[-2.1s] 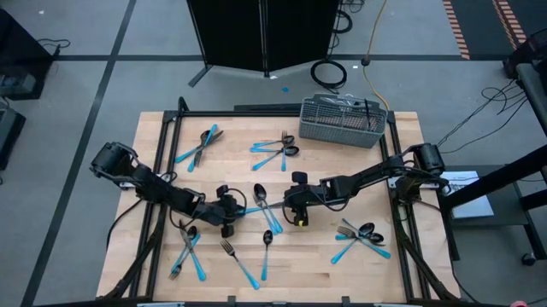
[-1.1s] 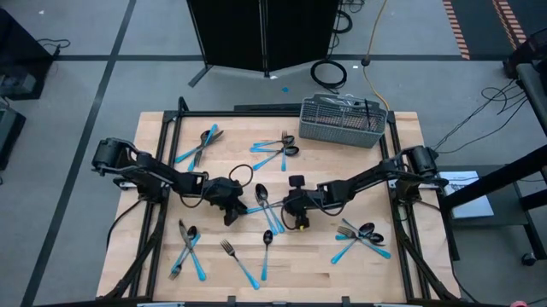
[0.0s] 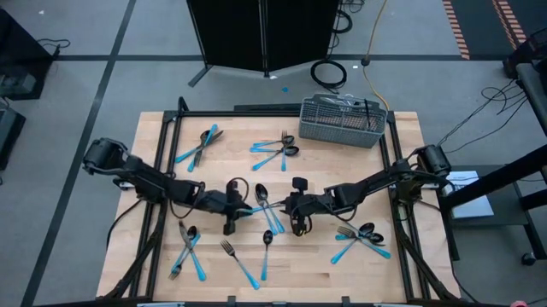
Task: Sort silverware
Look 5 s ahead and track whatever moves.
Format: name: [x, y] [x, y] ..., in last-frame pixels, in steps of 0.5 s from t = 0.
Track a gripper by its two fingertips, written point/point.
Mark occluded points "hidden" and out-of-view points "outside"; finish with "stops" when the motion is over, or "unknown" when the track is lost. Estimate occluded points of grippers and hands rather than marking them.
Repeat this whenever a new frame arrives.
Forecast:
large blue-handled spoon: [269, 207] [269, 207] [269, 207] [269, 207] [269, 207] [269, 207] [269, 207] [269, 207] [270, 207] [274, 208] [281, 210]
robot's left gripper: [253, 210]/[253, 214] [254, 205]/[255, 214] [251, 207]/[252, 215] [250, 207]/[250, 211] [249, 208]/[249, 212] [248, 209]/[249, 212] [247, 210]/[247, 213] [247, 210]/[247, 213] [246, 211]/[247, 214] [245, 212]/[246, 215] [243, 216]/[244, 219]
robot's right gripper: [280, 210]/[280, 204] [280, 210]/[280, 204] [281, 210]/[281, 204] [281, 210]/[281, 204] [281, 210]/[281, 204] [280, 210]/[280, 204] [261, 210]/[262, 204] [244, 203]/[245, 197] [246, 201]/[247, 196] [256, 203]/[257, 197] [270, 202]/[271, 197]

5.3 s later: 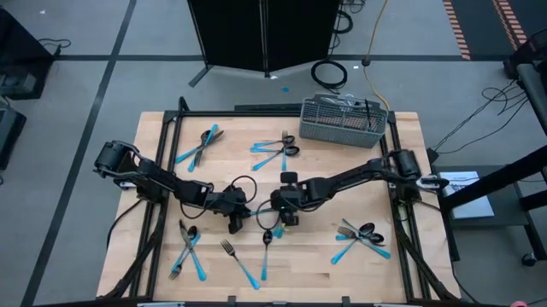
blue-handled knife: [272, 210] [272, 209] [272, 209] [272, 209] [272, 209] [272, 209] [273, 212] [273, 213] [273, 213] [273, 211] [264, 190]
large blue-handled spoon: [285, 211] [288, 211] [288, 211] [288, 211] [297, 214] [302, 217] stops
blue-handled fork: [279, 213] [282, 213] [283, 213] [284, 213] [287, 210] [292, 203] hidden hidden [296, 205] hidden hidden
robot's left gripper: [243, 217]/[244, 220] [243, 217]/[244, 220] [244, 217]/[244, 220] [244, 217]/[245, 220] [244, 217]/[245, 220] [244, 217]/[245, 220] [244, 221]/[245, 223] [244, 221]/[244, 224] [244, 222]/[244, 224] [249, 217]/[249, 220] [246, 197]/[246, 200]
robot's right gripper: [280, 202]/[280, 196] [291, 194]/[292, 189] [273, 196]/[274, 191] [274, 193]/[276, 188] [293, 200]/[294, 195] [300, 201]/[302, 195] [271, 216]/[272, 210] [273, 215]/[272, 209] [277, 213]/[277, 208] [278, 208]/[278, 208] [266, 192]/[266, 192]

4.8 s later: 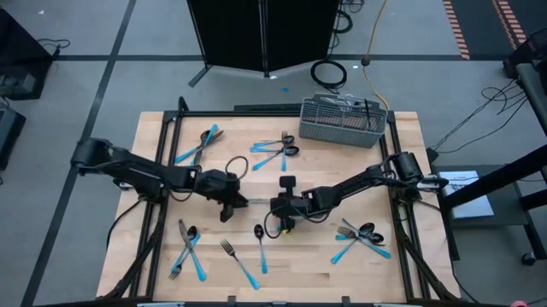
blue-handled knife: [270, 200] [254, 174] [311, 121] [356, 96] [379, 100] [392, 108] [396, 113] [395, 118] [379, 121] [365, 123] [362, 124]
robot's left gripper: [248, 202]/[248, 206] [239, 186]/[238, 189] [237, 175]/[236, 179] [237, 165]/[237, 169] [234, 149]/[235, 153] stops
robot's right gripper: [273, 199]/[273, 199] [272, 173]/[272, 173] [331, 123]/[331, 123] [375, 96]/[375, 96] [394, 99]/[394, 99] [401, 107]/[401, 107] [408, 113]/[408, 113] [404, 115]/[404, 115] [385, 115]/[385, 115] [377, 121]/[374, 120] [367, 120]/[362, 116]

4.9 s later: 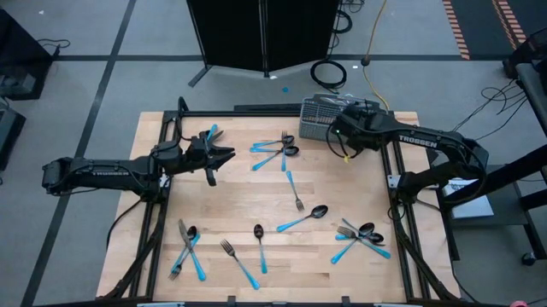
robot's left gripper: [235, 150]/[235, 153] [235, 150]/[235, 153] [235, 151]/[236, 155] [239, 168]/[240, 172] [226, 155]/[228, 157] [223, 147]/[225, 150] [195, 140]/[198, 143] [192, 141]/[196, 149] [194, 146]/[197, 154] [196, 151]/[197, 154] [194, 149]/[195, 150]
robot's right gripper: [370, 120]/[364, 116] [356, 108]/[356, 102] [342, 130]/[342, 126] [327, 172]/[326, 168] [302, 191]/[302, 186] [289, 198]/[289, 193] stops

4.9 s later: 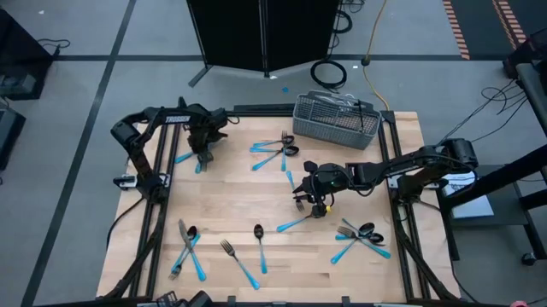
blue-handled knife: [200, 148] [204, 142] [213, 135] [218, 126] [217, 116] [213, 111] [214, 112] hidden [250, 170] stops
robot's left gripper: [195, 151]/[195, 152] [194, 144]/[194, 145] [207, 136]/[207, 137] [215, 126]/[215, 127] [213, 116]/[213, 117] [207, 107]/[207, 108] [208, 107]/[207, 108] [230, 129]/[231, 130] [256, 171]/[256, 172] [260, 174]/[260, 175] [262, 170]/[262, 172]
robot's right gripper: [293, 197]/[292, 193] [293, 197]/[292, 193] [292, 197]/[291, 192] [292, 197]/[291, 192] [292, 197]/[291, 192] [292, 197]/[291, 192] [292, 197]/[291, 192] [292, 197]/[291, 192] [286, 195]/[286, 190] [278, 188]/[278, 180] [260, 180]/[262, 165]

